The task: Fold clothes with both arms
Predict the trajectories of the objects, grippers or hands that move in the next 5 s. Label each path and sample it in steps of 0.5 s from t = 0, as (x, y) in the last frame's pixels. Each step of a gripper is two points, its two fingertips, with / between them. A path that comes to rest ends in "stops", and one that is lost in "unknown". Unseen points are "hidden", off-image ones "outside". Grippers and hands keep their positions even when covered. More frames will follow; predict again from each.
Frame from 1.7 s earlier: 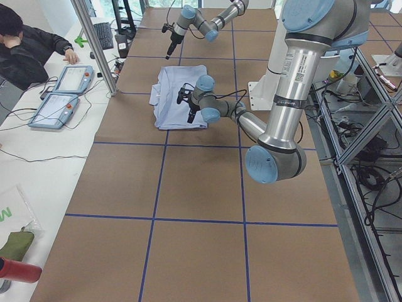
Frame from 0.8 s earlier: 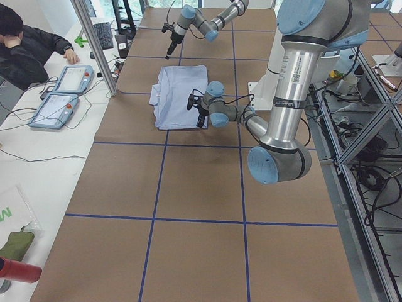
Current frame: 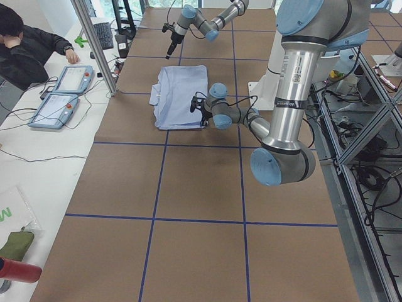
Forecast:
light blue shirt: (181, 98) (178, 102) (175, 106) (172, 109) (167, 110) (162, 110) stops
robot's left gripper: (202, 124)/(202, 124) (197, 131)/(198, 131) (155, 136)/(155, 136) (127, 125)/(127, 125) (123, 121)/(125, 118) (129, 122)/(137, 110) (133, 119)/(141, 107) stops
robot's right gripper: (167, 60)/(170, 55) (167, 60)/(170, 55) (168, 61)/(171, 56) (170, 62)/(173, 58) (171, 65)/(175, 61) (179, 76)/(184, 72) (191, 86)/(197, 81) (195, 89)/(202, 85) (197, 90)/(203, 86) (196, 91)/(201, 87) (195, 91)/(200, 88)

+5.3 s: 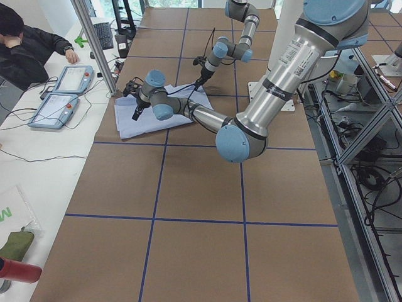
light blue shirt: (161, 111) (161, 110) (161, 110) (162, 110) (162, 110) (162, 109) (162, 109) (163, 109) (171, 106) (180, 103) (190, 99)
robot's left gripper: (135, 119)/(142, 107) (135, 118)/(142, 106) (147, 116)/(152, 102) (185, 110)/(186, 95) (204, 113)/(199, 98) (208, 118)/(203, 104) (211, 119)/(206, 106) (213, 118)/(209, 108) (212, 114)/(210, 110) (214, 95)/(213, 95) (225, 70)/(225, 70)
robot's right gripper: (195, 91)/(199, 88) (196, 90)/(197, 90) (196, 90)/(197, 89) (196, 89)/(197, 89) (196, 88)/(196, 88) (196, 87)/(196, 87) (195, 85)/(195, 85) (195, 85)/(195, 85) (195, 84)/(195, 84) (198, 78)/(199, 78) (217, 63)/(217, 63)

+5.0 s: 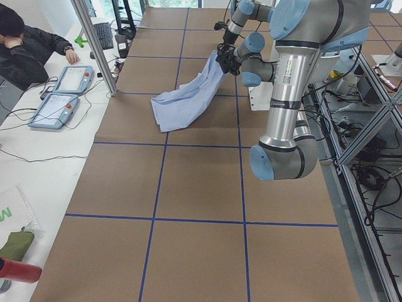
light blue shirt: (190, 99) (191, 103) (190, 106) (187, 107) (184, 108) (181, 109) stops
robot's left gripper: (225, 70)/(225, 70) (219, 75)/(219, 75) (200, 89)/(200, 89) (184, 100)/(184, 100) (169, 112)/(169, 112) (164, 118)/(164, 118) (164, 120)/(163, 113) (161, 119)/(163, 106) (156, 133)/(163, 120) (143, 161)/(156, 146) (130, 196)/(148, 179)
robot's right gripper: (216, 63)/(217, 63) (218, 61)/(218, 61) (197, 71)/(197, 71) (175, 84)/(176, 84) (167, 90)/(167, 89) (164, 94)/(165, 94) (159, 95)/(161, 93) (152, 82)/(157, 75) (163, 54)/(165, 46) (176, 20)/(174, 13) (194, 3)/outside

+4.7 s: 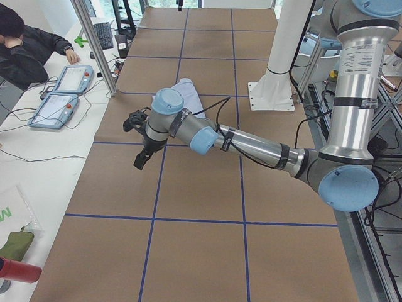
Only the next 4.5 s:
robot's left gripper: (138, 173)/(152, 158) (132, 215)/(150, 196) (153, 249)/(165, 224) (176, 247)/(184, 222) (178, 237)/(186, 212) (181, 237)/(188, 212) (185, 242)/(192, 217) (188, 244)/(195, 219) stops
robot's right gripper: (183, 10)/(181, 4) (201, 1)/outside (205, 1)/outside (206, 5)/outside (209, 7)/(209, 1) stops

